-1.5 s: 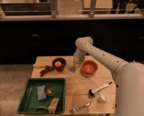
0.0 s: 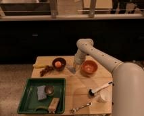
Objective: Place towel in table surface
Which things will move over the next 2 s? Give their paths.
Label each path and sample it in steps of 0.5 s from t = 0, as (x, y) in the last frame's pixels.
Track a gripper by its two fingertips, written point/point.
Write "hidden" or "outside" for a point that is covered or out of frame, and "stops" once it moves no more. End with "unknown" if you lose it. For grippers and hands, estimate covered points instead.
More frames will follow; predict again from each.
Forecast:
robot's right gripper: (75, 69)/(74, 68) (75, 70)/(75, 69) (75, 71)/(75, 70) (76, 72)/(74, 70) (76, 72)/(74, 69)

